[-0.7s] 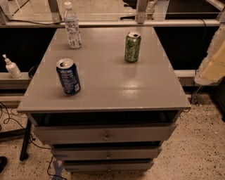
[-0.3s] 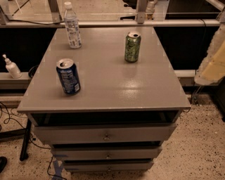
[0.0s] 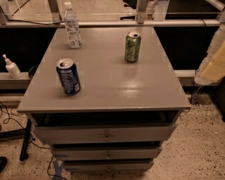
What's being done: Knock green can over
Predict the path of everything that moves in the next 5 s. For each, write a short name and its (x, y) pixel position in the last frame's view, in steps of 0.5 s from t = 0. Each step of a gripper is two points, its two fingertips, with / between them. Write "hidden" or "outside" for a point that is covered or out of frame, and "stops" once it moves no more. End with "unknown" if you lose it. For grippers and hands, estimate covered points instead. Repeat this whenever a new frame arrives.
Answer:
green can: (133, 47) (133, 47) (133, 47) (133, 47) (133, 47) (133, 47) (133, 47) (133, 47) (132, 47) (130, 47) (117, 50)
robot gripper: (198, 81)/(224, 3) (177, 73)/(197, 4) (160, 65)/(181, 9) (150, 59)/(175, 13) (150, 56)/(175, 15) (149, 53)/(175, 19) (147, 54)/(171, 28) (135, 59)/(156, 35) (125, 61)/(145, 37) (117, 60)/(136, 36) (106, 55)/(124, 32)

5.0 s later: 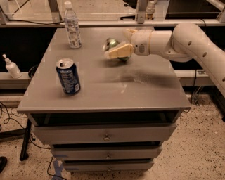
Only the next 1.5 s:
green can: (117, 50) (110, 53) (108, 53) (108, 54)
robot gripper: (106, 55)/(124, 32) (101, 55)/(118, 31) (102, 54)/(118, 30) (113, 50)/(128, 26)

